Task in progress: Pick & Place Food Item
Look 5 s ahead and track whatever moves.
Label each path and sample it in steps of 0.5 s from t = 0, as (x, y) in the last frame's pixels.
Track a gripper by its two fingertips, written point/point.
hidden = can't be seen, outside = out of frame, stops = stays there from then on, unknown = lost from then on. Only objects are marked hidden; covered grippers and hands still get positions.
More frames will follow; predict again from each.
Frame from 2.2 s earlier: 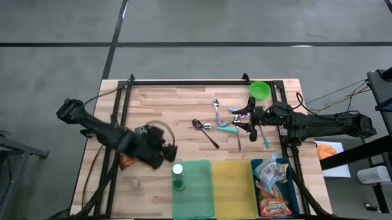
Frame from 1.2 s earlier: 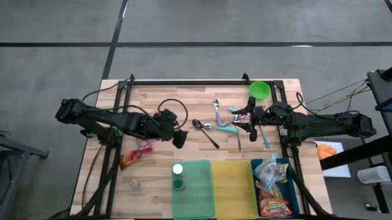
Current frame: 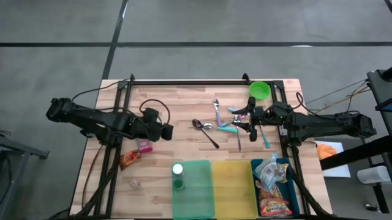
dark green container: hidden hidden hidden (143, 131) (143, 131) (143, 131) (143, 131) (143, 130) (143, 129) (142, 128) (138, 125)
robot's left gripper: (162, 123)/(173, 127) (146, 136)/(159, 133) (137, 148)/(150, 142) (138, 149)/(150, 143) (141, 148)/(153, 143) (142, 149)/(155, 144) (144, 149)/(156, 145) (142, 150)/(154, 145) (142, 148)/(154, 144) stops

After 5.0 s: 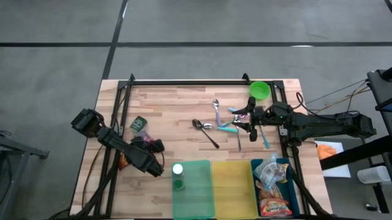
robot's left gripper: (144, 147)/(152, 145) (148, 149)/(155, 146) (148, 151)/(157, 145) (147, 151)/(158, 139) (145, 146)/(156, 135) (145, 148)/(156, 136) (144, 147)/(154, 136) (143, 147)/(154, 136) (144, 145)/(152, 137) (146, 145)/(154, 137) (147, 143)/(156, 135)

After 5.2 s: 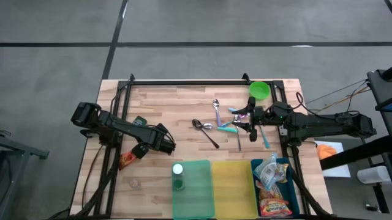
pink-lidded container: hidden hidden hidden hidden (164, 125) (171, 150) (180, 157) (188, 160) (193, 162) (191, 164) (189, 165)
robot's left gripper: (147, 143)/(156, 135) (147, 143)/(156, 135) (148, 143)/(157, 136) (154, 140)/(164, 134) (165, 137)/(176, 133) (170, 154)/(181, 151) (176, 161)/(188, 158) (188, 164)/(201, 162) (188, 167)/(202, 166) (186, 168)/(199, 166) (182, 169)/(195, 166)

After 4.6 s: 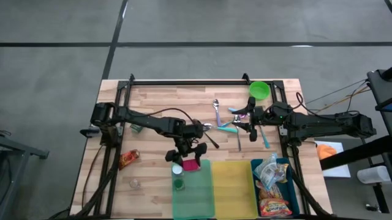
robot's left gripper: (186, 168)/(199, 166) (182, 168)/(196, 165) (182, 168)/(198, 165) (183, 159)/(200, 158) (173, 135)/(190, 137) (159, 131)/(175, 136) (151, 126)/(167, 130) (156, 126)/(172, 129) (157, 127)/(173, 130) (158, 123)/(174, 127) (145, 118)/(161, 122)

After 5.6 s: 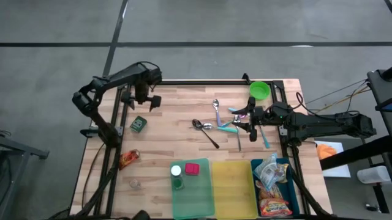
robot's left gripper: (134, 109)/(149, 111) (133, 112)/(147, 116) (133, 115)/(146, 121) (135, 116)/(147, 122) (134, 123)/(146, 129) (137, 120)/(148, 126) stops

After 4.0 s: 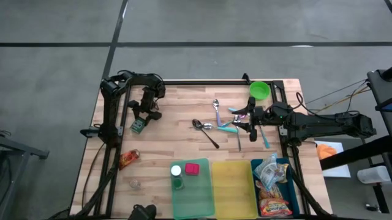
dark green container: (138, 125) (139, 126) (139, 126) (139, 126) (139, 125) (142, 121) (150, 117) (156, 114) hidden hidden hidden
robot's left gripper: (137, 121)/(144, 125) (138, 121)/(146, 125) (138, 121)/(145, 125) (138, 121)/(145, 125) (138, 121)/(145, 125) (139, 116)/(148, 119) (146, 107)/(155, 110) (156, 109)/(166, 114) (166, 124)/(174, 130) (175, 142)/(183, 150) (192, 158)/(200, 169)

